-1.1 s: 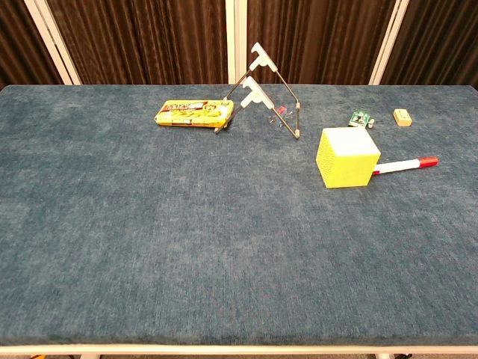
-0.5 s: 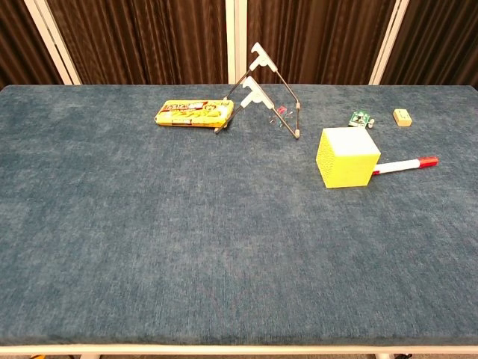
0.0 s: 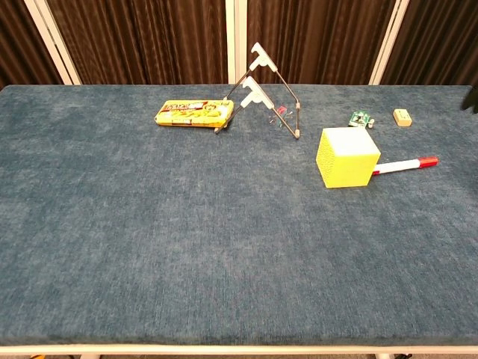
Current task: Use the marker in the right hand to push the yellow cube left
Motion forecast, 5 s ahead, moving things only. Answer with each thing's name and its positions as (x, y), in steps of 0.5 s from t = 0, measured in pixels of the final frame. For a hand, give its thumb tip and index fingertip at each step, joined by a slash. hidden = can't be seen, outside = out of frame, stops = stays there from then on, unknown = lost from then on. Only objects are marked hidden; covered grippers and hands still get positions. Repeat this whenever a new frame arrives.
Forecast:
yellow cube: (347, 156) (347, 156) (347, 156) (347, 156) (339, 158) (296, 166) (240, 184) (229, 186) (170, 192) (134, 195) (134, 196)
red and white marker: (400, 166) (400, 166) (400, 166) (403, 162) (404, 150) (347, 154) (297, 167) (298, 175) (243, 185) (238, 179) (304, 162)
five-fingered robot hand: (477, 139)/(462, 108) (424, 163)/(400, 136) (407, 175)/(396, 159) (410, 169)/(403, 161) (413, 155)/(408, 148) (358, 159)/(352, 151) (308, 172)/(300, 164) (308, 179)/(302, 171) (252, 190)/(246, 181) (246, 183)/(239, 174) (314, 165)/(303, 153)

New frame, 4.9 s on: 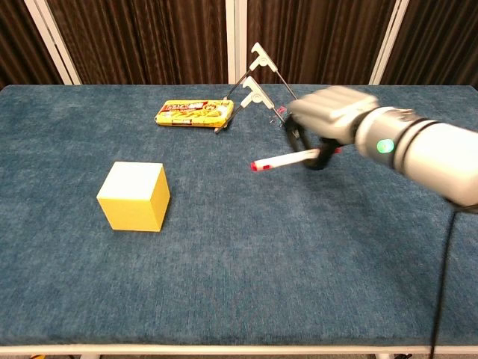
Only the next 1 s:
red and white marker: (296, 158) (335, 177) (335, 177)
five-fingered robot hand: (305, 162)/(297, 153) (353, 177)/(327, 153) (462, 126)/(423, 76)

